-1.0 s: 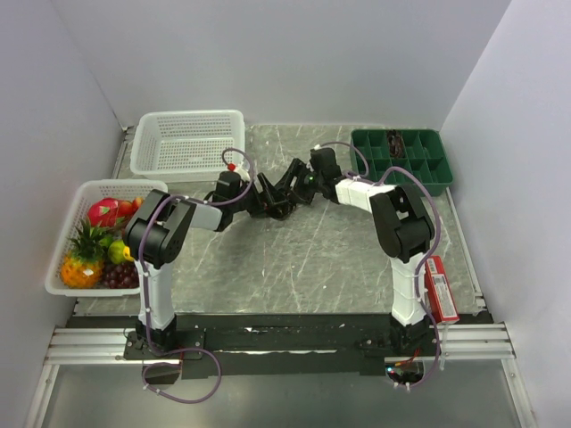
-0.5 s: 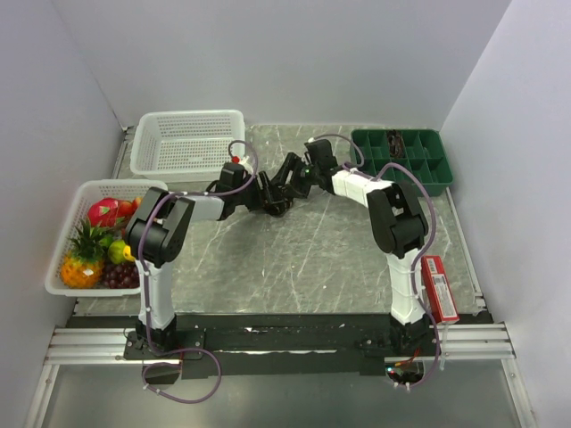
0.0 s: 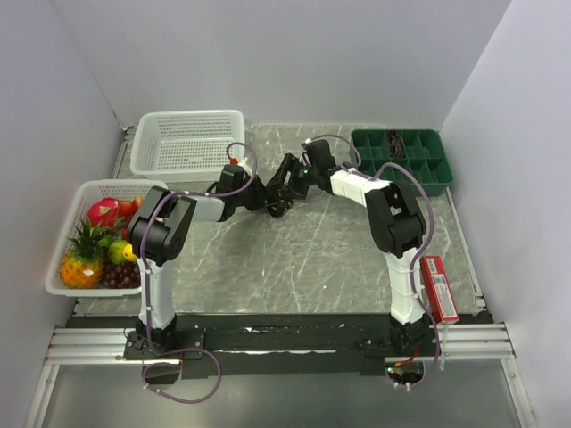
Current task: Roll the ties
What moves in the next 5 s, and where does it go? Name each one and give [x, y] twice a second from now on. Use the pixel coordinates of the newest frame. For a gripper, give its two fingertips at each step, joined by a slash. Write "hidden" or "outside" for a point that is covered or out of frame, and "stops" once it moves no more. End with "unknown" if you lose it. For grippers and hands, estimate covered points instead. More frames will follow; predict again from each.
dark patterned rolled tie: [279, 201] [280, 200] [285, 197] [289, 195] [292, 191] [310, 164] [346, 139] [363, 144] stops
robot's left gripper: [276, 203]/[277, 202] [276, 203]/[278, 202] [283, 201]/[284, 201] [289, 199]/[289, 198] [285, 196]/[289, 195] [271, 179]/[282, 181] [262, 184]/[277, 186] [260, 194]/[275, 196] [258, 202]/[274, 204] stops
robot's right gripper: [267, 187]/[281, 196] [296, 186]/[310, 196] [295, 195]/[305, 204] [286, 196]/[293, 201] [289, 195]/[290, 196] [302, 174]/[305, 175] [352, 131]/[356, 132] [366, 145]/[370, 146] [366, 140]/[371, 141] [364, 147]/[368, 148] [358, 155]/[367, 154]

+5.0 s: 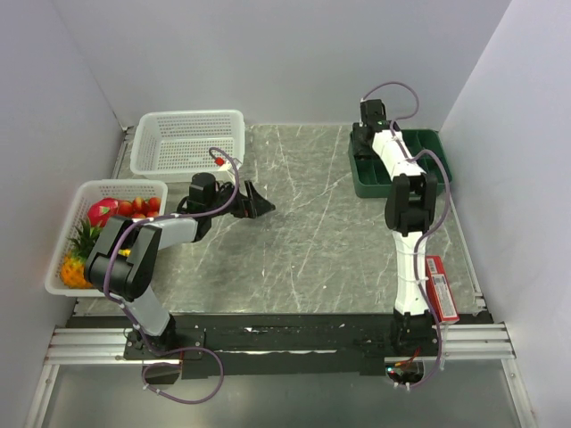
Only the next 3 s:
robot's left gripper: [259, 205]/[274, 207] [259, 205]/[274, 207] [259, 206]/[274, 208] [258, 208]/[274, 210] [259, 210]/[274, 212] [257, 207]/[273, 208] [236, 187]/[258, 187]
robot's right gripper: [357, 155]/[368, 155] [355, 148]/[380, 147] [373, 145]/[374, 145] [366, 122]/[366, 122] [357, 143]/[357, 143] [360, 131]/[360, 131] [363, 130]/[368, 132]

